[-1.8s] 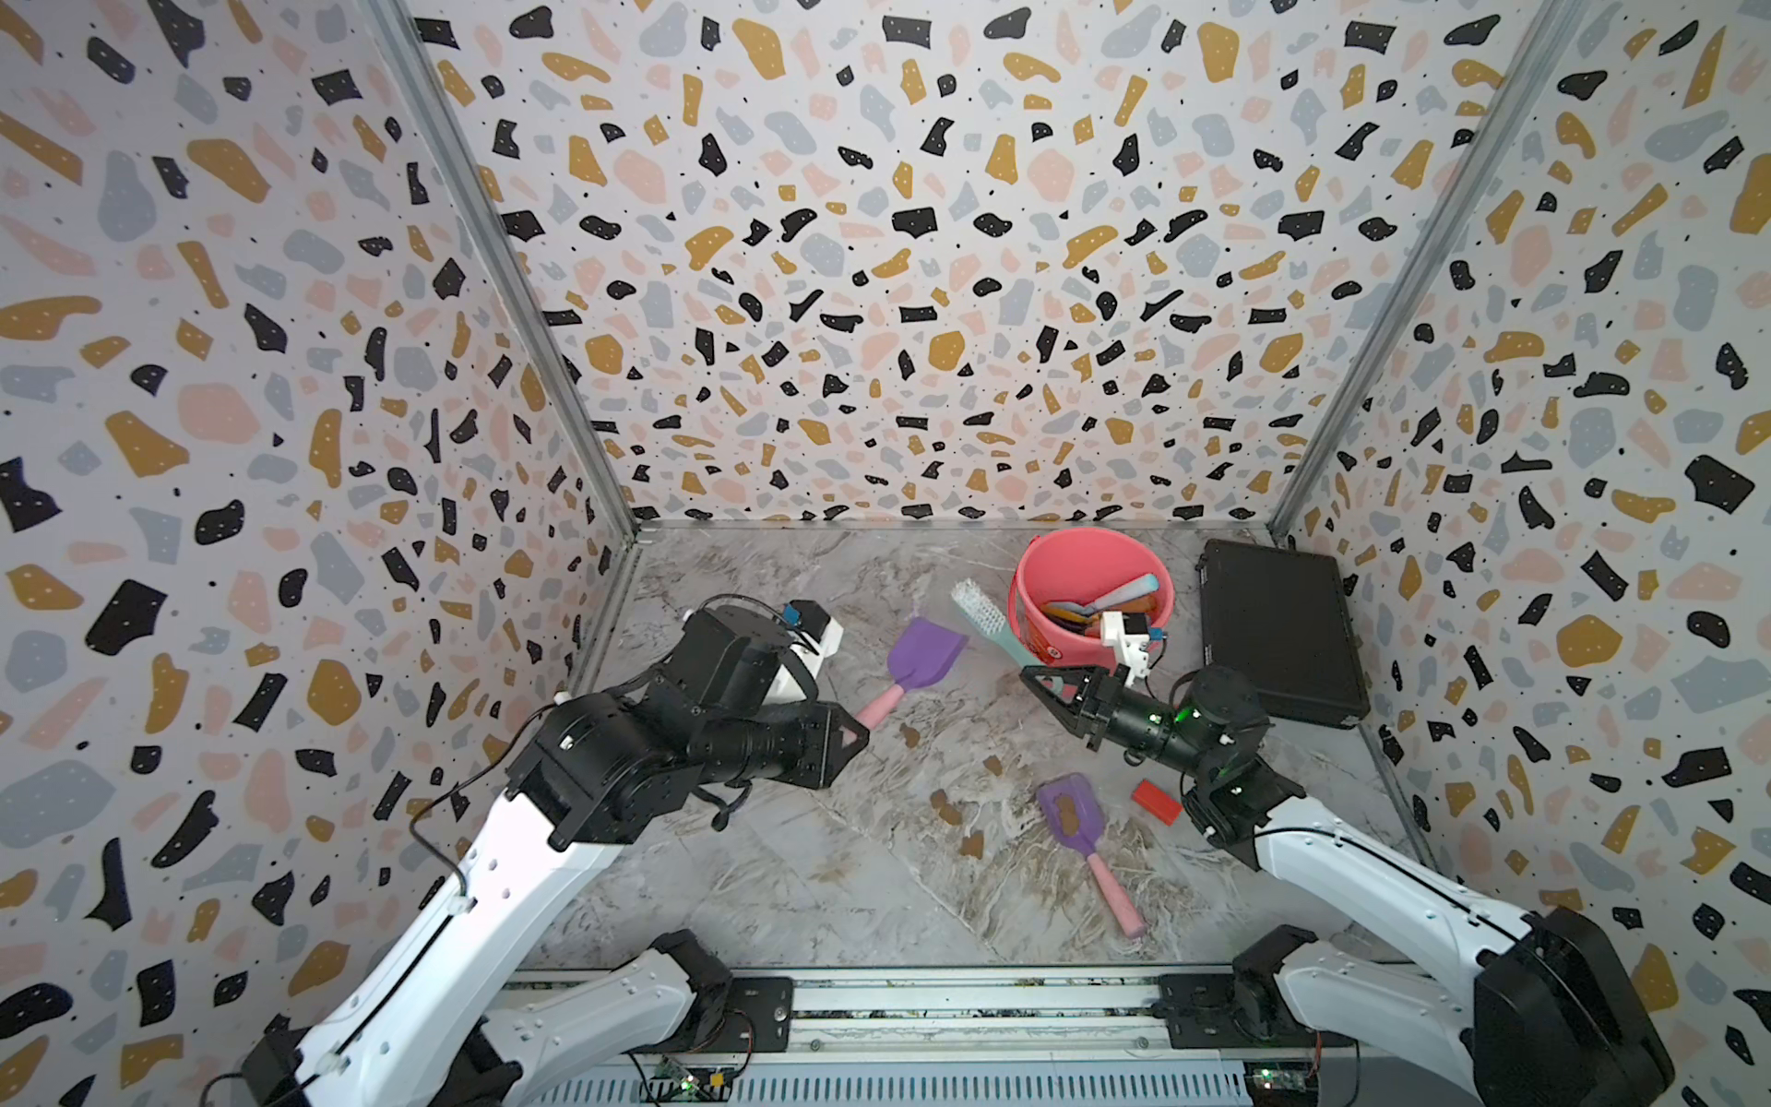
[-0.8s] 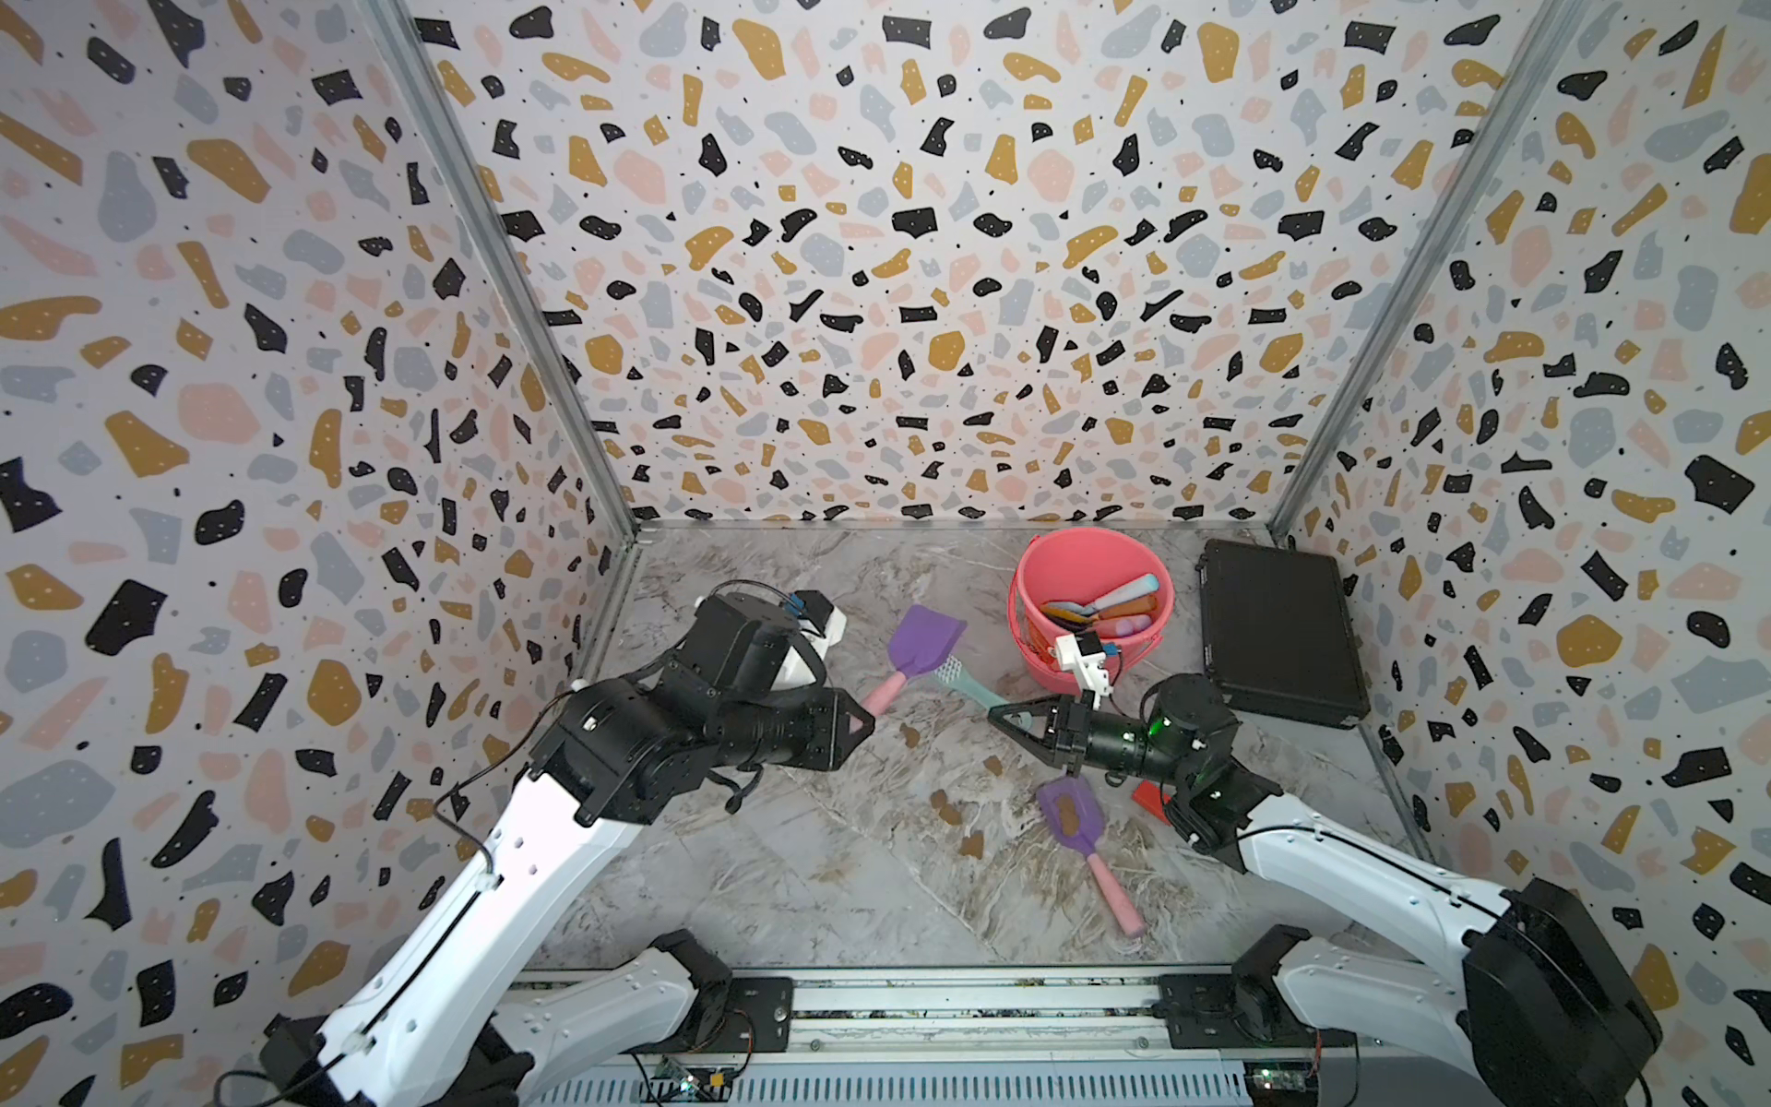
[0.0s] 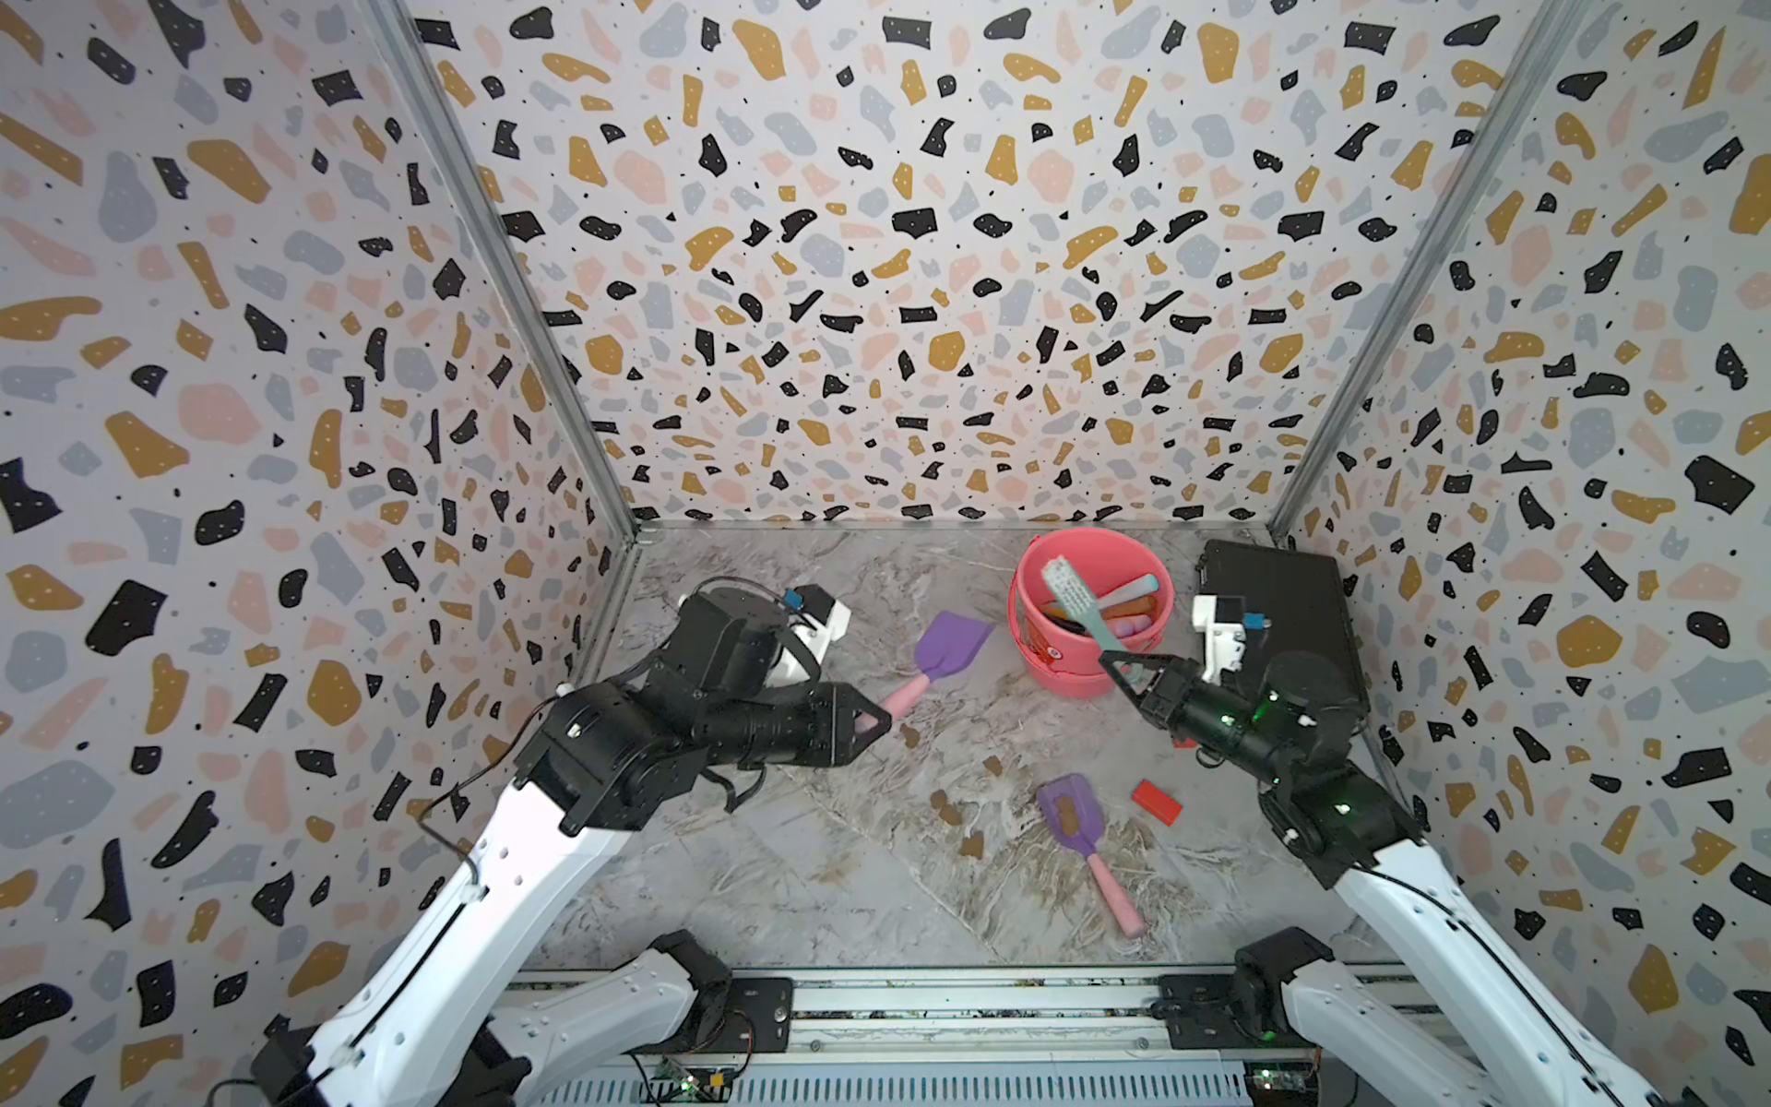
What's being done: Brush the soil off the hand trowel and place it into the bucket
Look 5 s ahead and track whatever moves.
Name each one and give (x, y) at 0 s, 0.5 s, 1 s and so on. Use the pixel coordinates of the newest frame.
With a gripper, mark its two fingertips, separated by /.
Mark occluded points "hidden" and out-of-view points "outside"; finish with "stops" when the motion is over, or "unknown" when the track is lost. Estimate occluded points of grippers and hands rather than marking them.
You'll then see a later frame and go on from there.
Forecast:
purple trowel with pink handle: (930, 664) (996, 509) (1066, 533) (1088, 586) (1092, 607) (1096, 618) stops
teal brush with white bristles: (1088, 617) (1267, 675) (1286, 725) (1298, 734) (1305, 736) (1289, 726) (1273, 703) (1274, 675) (1291, 687) stops
robot's left gripper: (871, 721)/(888, 721) (975, 567)/(987, 555) (1080, 562)/(1086, 545) (1102, 610)/(1108, 593) (1108, 619)/(1114, 600) (1106, 621)/(1126, 566) (1043, 625)/(1083, 574) (1028, 850)/(1078, 820) (1107, 930)/(1154, 905) (1110, 912)/(1139, 899) (1112, 916)/(1128, 912)
robot's right gripper: (1104, 656)/(1106, 658) (1258, 711)/(1262, 714) (1277, 765)/(1281, 769) (1289, 778)/(1294, 781) (1299, 782)/(1303, 785) (1298, 777)/(1303, 780) (1242, 743)/(1247, 746) (1271, 708)/(1277, 710) (1291, 730)/(1296, 733) stops

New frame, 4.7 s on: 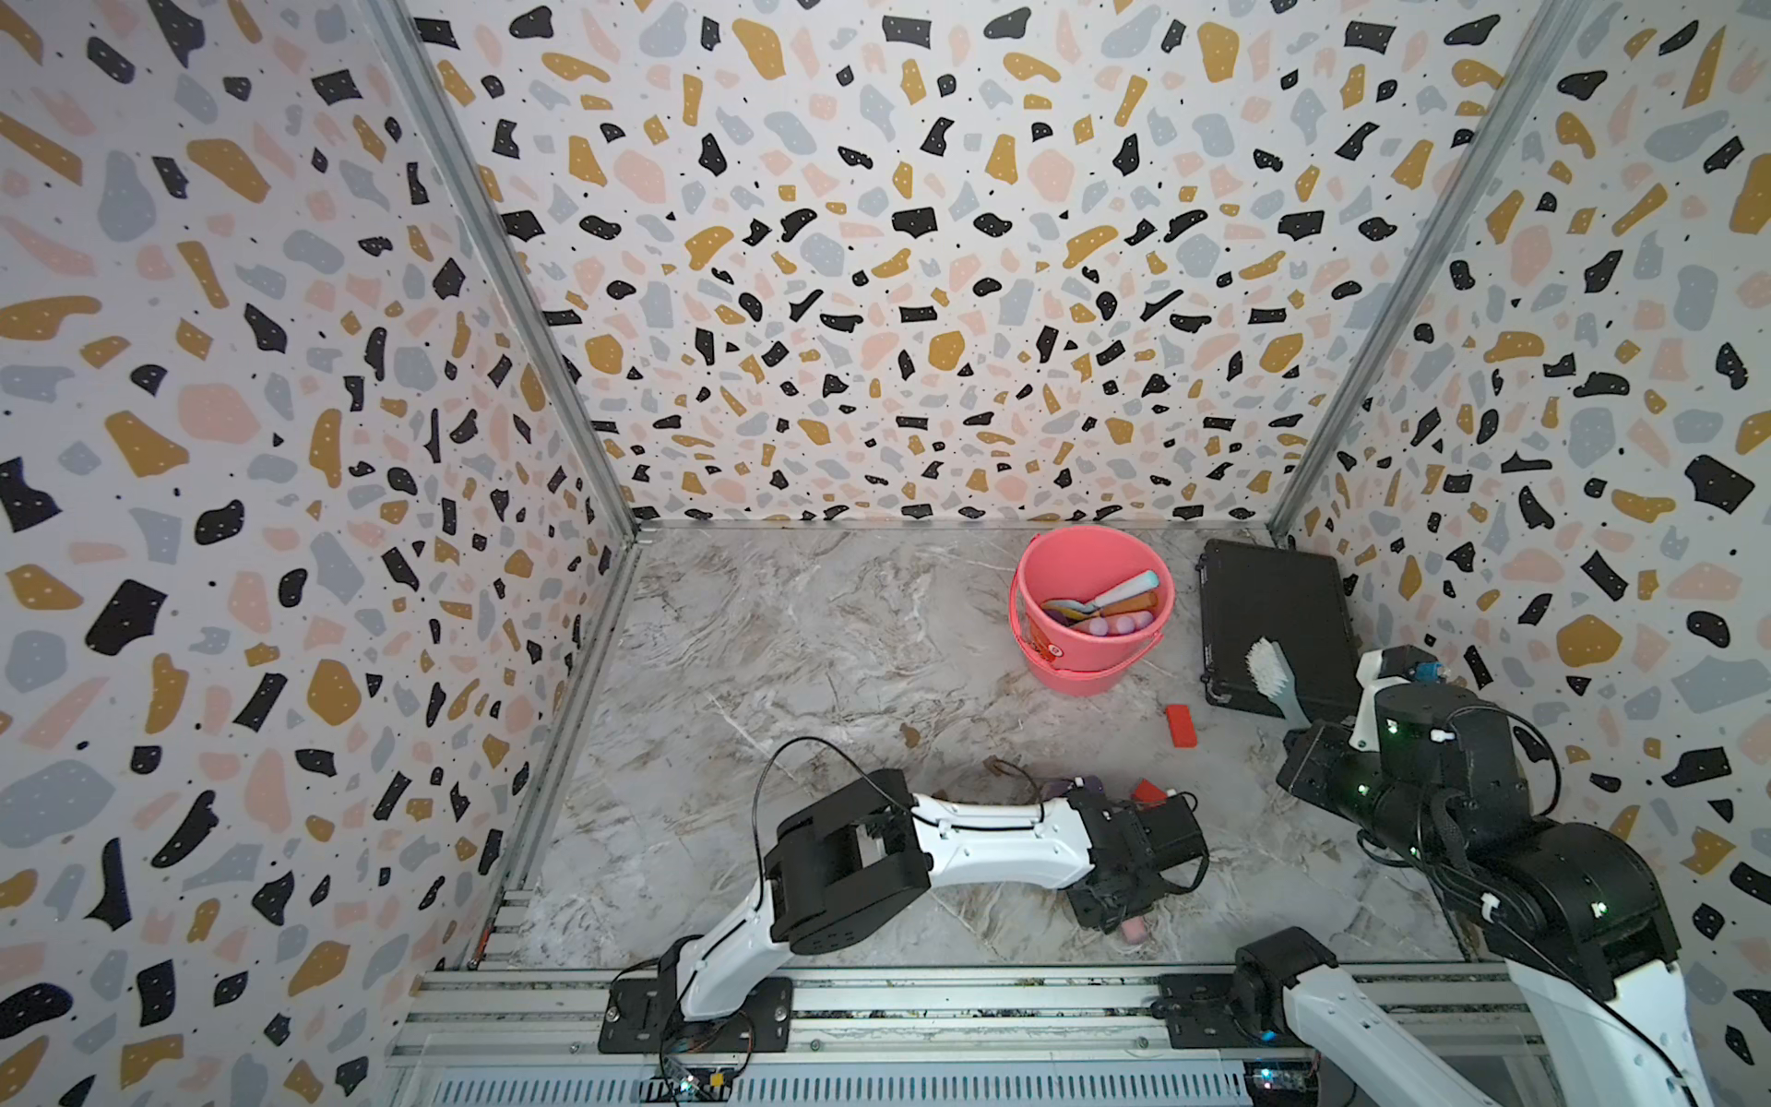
purple trowel with pink handle: (1093, 850) (1091, 857) (1019, 838) (878, 854) (852, 863) (857, 849) (869, 837) (874, 835) (882, 826) (878, 834) (889, 794)
teal brush with white bristles: (1284, 692) (1263, 690) (1161, 676) (1043, 686) (963, 775) (926, 829) (936, 819) (942, 808) (938, 817) (950, 819) (976, 758)
robot's left gripper: (1119, 912)/(1132, 906) (1107, 906)/(1123, 904) (985, 879)/(1002, 883) (840, 915)/(856, 917) (810, 926)/(826, 928) (826, 898)/(841, 900) (834, 888)/(849, 890) (841, 881)/(856, 883) (845, 874)/(860, 876) (844, 875)/(859, 877) (845, 851)/(860, 854)
robot's right gripper: (1286, 735)/(1292, 737) (1273, 731)/(1278, 733) (1180, 711)/(1184, 711) (1078, 721)/(1082, 719) (996, 798)/(999, 792) (980, 840)/(981, 834) (973, 834)/(973, 828) (1025, 792)/(1025, 788) (979, 830)/(979, 825) (989, 827)/(988, 822) (1039, 788)/(1040, 783)

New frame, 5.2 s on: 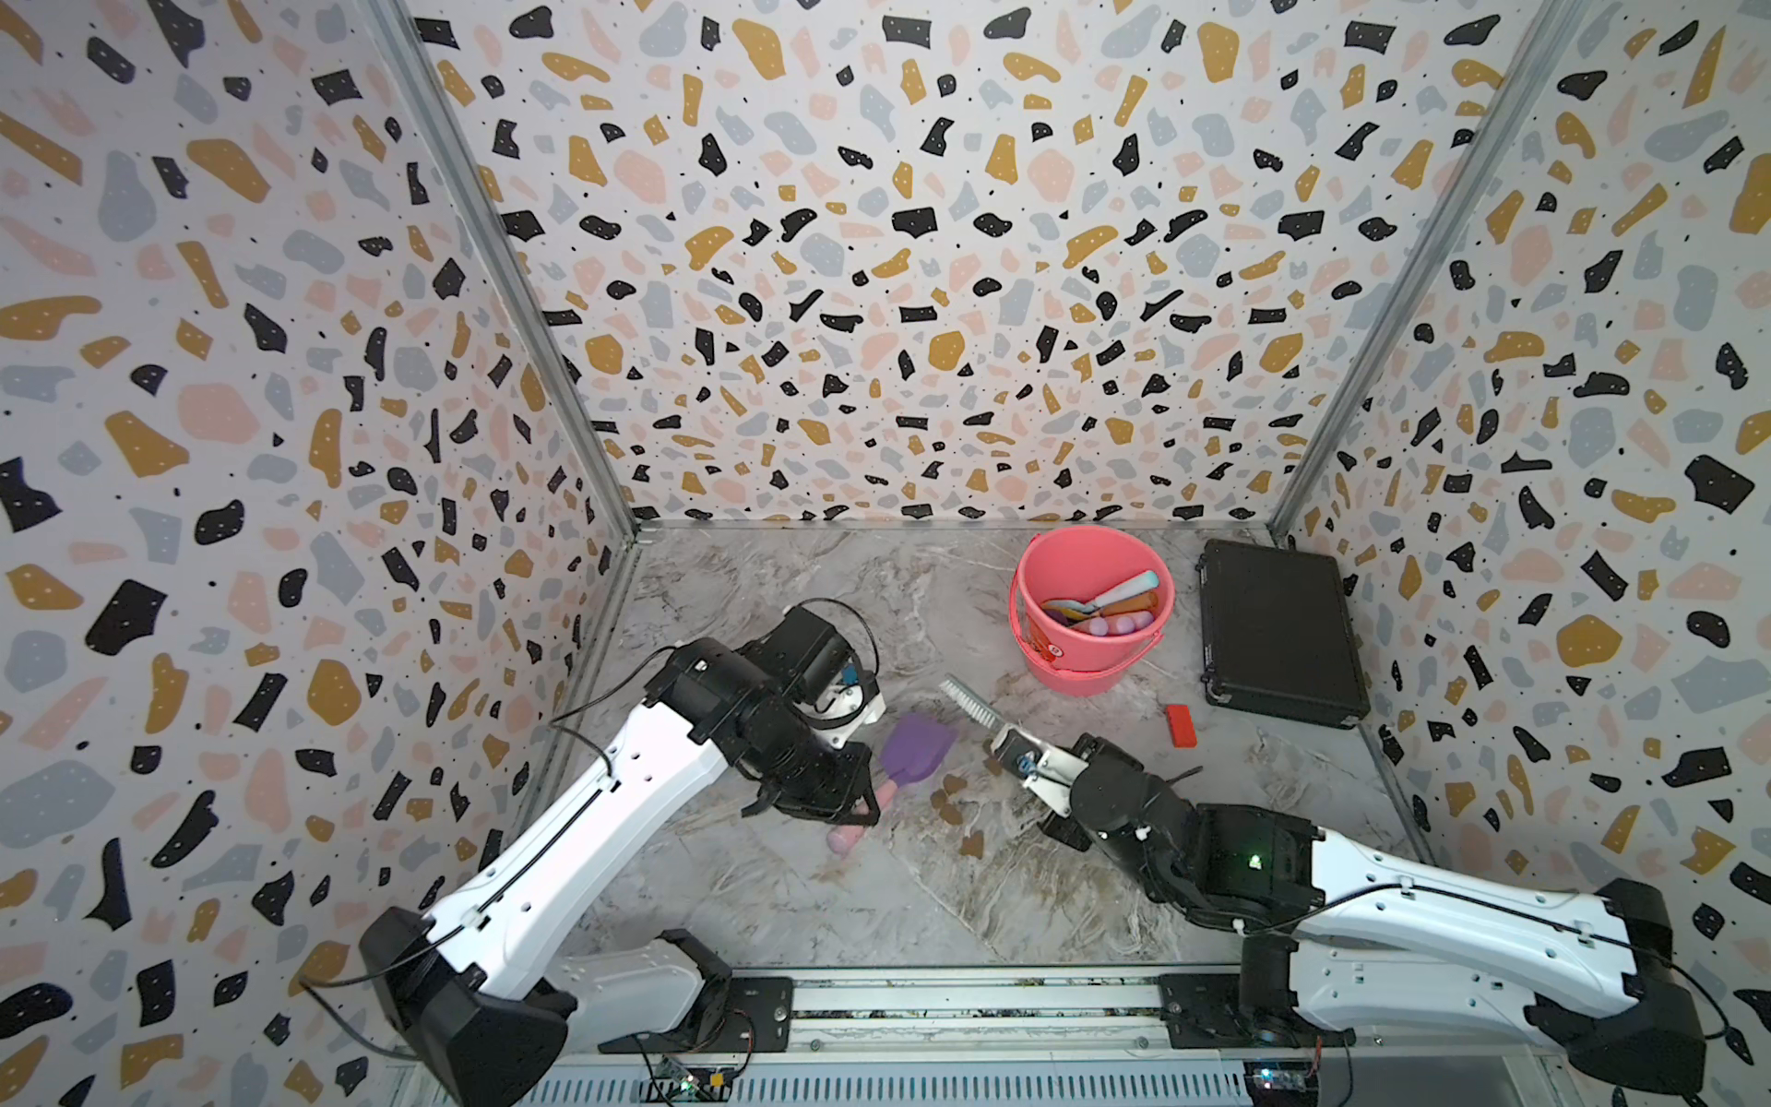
purple trowel with pink handle: (896, 769) (880, 740) (876, 721) (903, 730) (912, 727) (908, 715) (920, 724) (932, 707) (931, 718) (966, 612) (1032, 520)
teal brush with white bristles: (991, 722) (955, 747) (951, 750) (995, 701) (997, 699) (974, 723) (1012, 661) (1008, 733) (1040, 690) (1198, 688) (1296, 709)
robot's left gripper: (860, 818)/(874, 820) (844, 786)/(859, 789) (844, 776)/(860, 778) (875, 789)/(888, 791) (882, 781)/(895, 782) (879, 776)/(892, 777) (888, 785)/(901, 785) (904, 766)/(916, 766) (898, 778)/(911, 778) (970, 670)/(980, 662) (1039, 532)/(1043, 518)
robot's right gripper: (1037, 748)/(1040, 743) (999, 757)/(1002, 755) (950, 781)/(952, 781) (1019, 724)/(1020, 724) (982, 752)/(983, 753) (972, 736)/(972, 737) (1035, 705)/(1035, 706) (1028, 761)/(1030, 761) (1059, 727)/(1060, 728) (1240, 696)/(1244, 698) (1289, 764)/(1294, 767)

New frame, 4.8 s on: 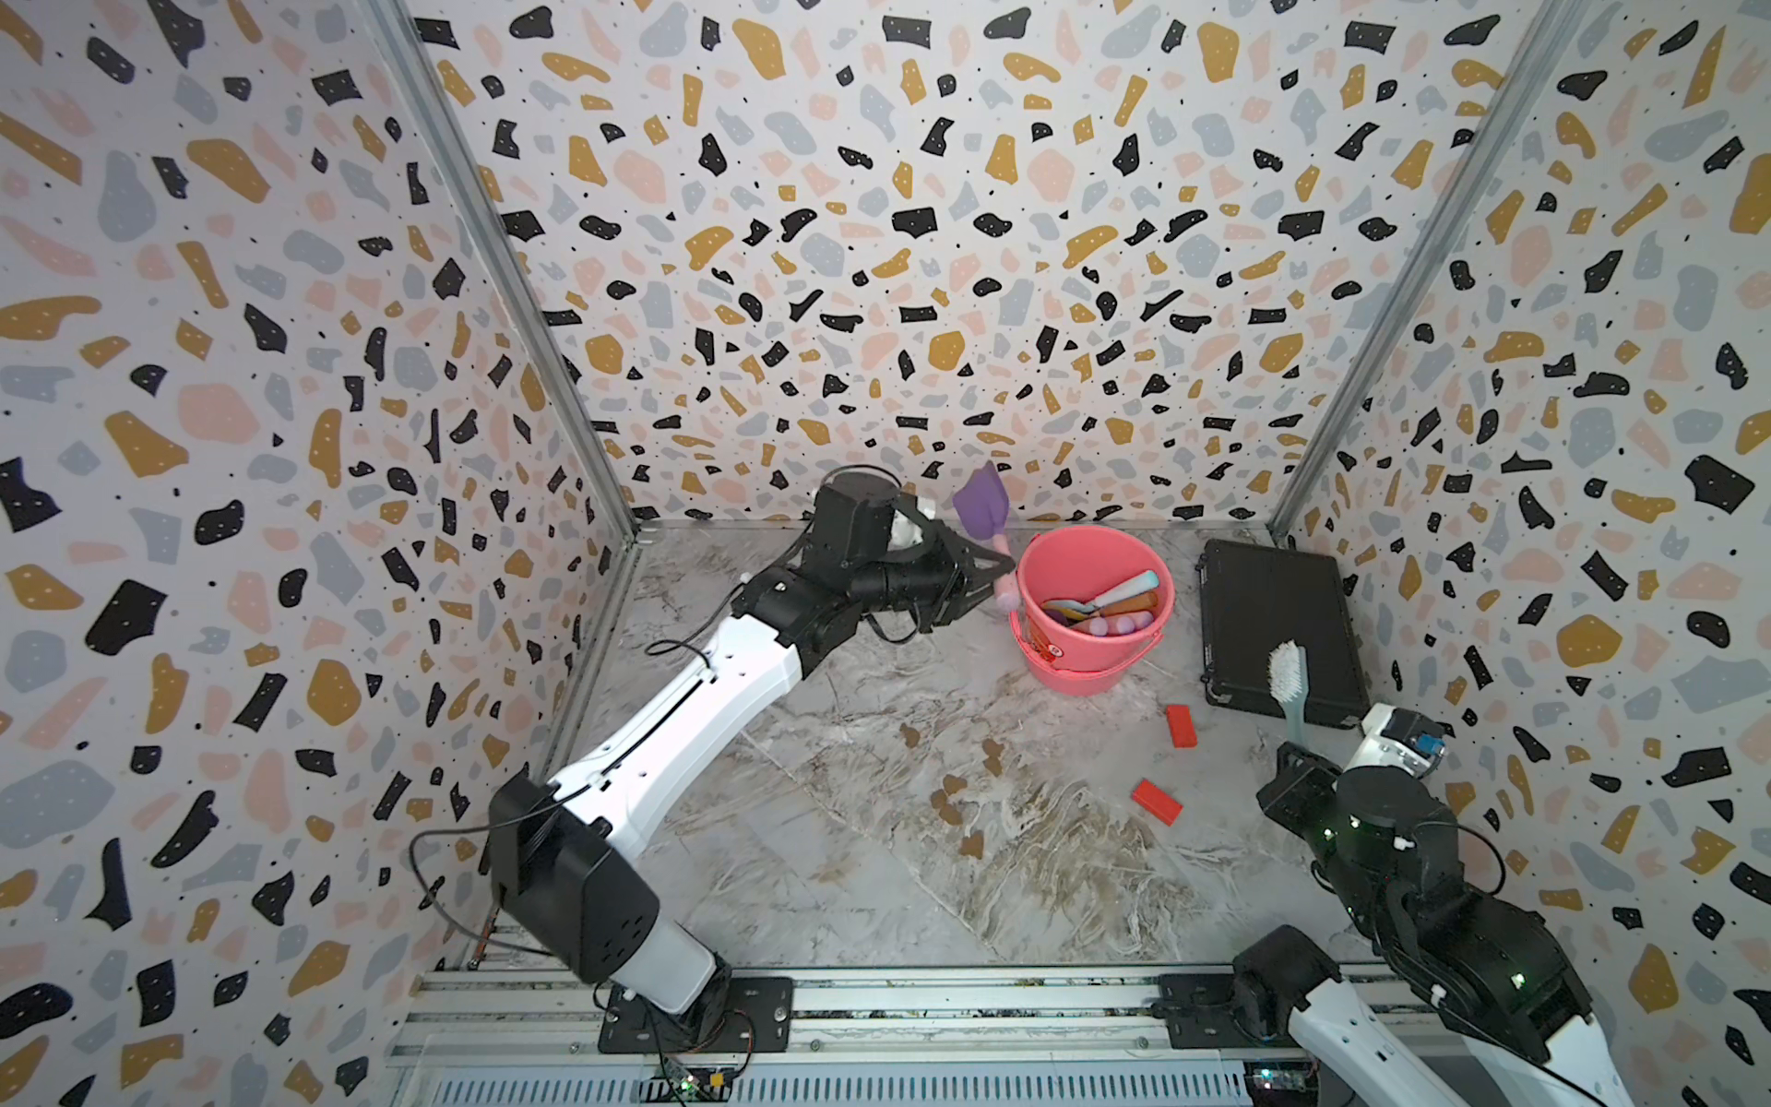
purple trowel with pink handle: (991, 531) (1079, 506) (1131, 571) (1125, 582) (1115, 593) (1106, 599) (1092, 609) stops
teal brush with white bristles: (1292, 700) (1301, 720) (1303, 725) (1310, 730) (1318, 733) (1329, 736) (1320, 733) (1245, 719) (1126, 746) (1117, 767) (1112, 771)
robot's left gripper: (1004, 579)/(1011, 566) (1109, 538)/(1112, 524) (1172, 596)/(1175, 580) (1159, 613)/(1161, 598) (1147, 617)/(1149, 602) (1145, 619)/(1148, 593) (1133, 613)/(1145, 554) (1094, 525)/(1141, 467) (977, 581)/(1055, 587) (854, 674)/(933, 699) (810, 708)/(888, 724)
robot's right gripper: (1282, 746)/(1286, 749) (1292, 772)/(1297, 775) (1296, 778)/(1301, 780) (1302, 785)/(1306, 788) (1310, 786)/(1315, 789) (1321, 789)/(1326, 792) (1326, 790)/(1330, 793) (1248, 771)/(1253, 773) (1143, 788)/(1146, 789) (1125, 806)/(1128, 808) (1106, 801)/(1108, 805)

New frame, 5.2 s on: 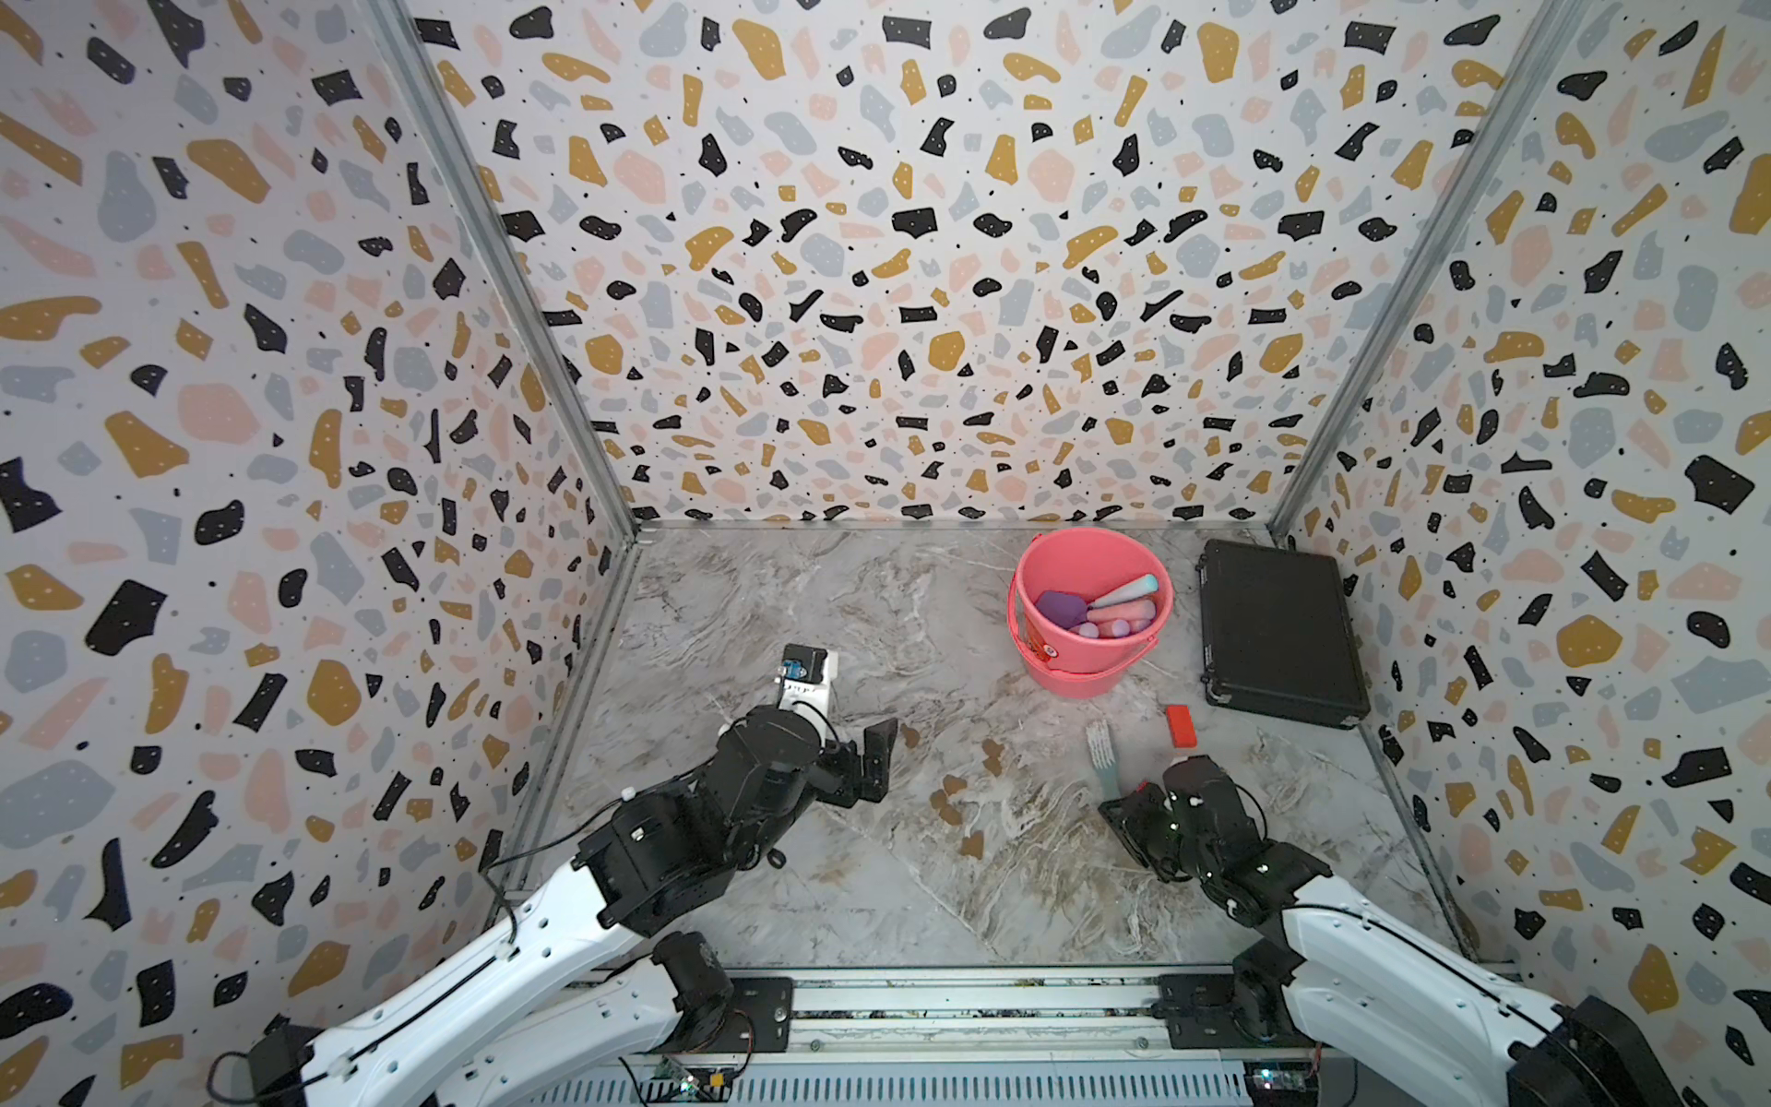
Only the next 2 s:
robot's left gripper: (815, 708)/(894, 723) (798, 699)/(880, 712) (695, 681)/(788, 679) (645, 729)/(724, 716) (648, 726)/(719, 707)
robot's right gripper: (1103, 806)/(1111, 817) (1124, 791)/(1165, 847) (1180, 717)/(1257, 744) (1234, 687)/(1311, 716) (1214, 685)/(1286, 704)

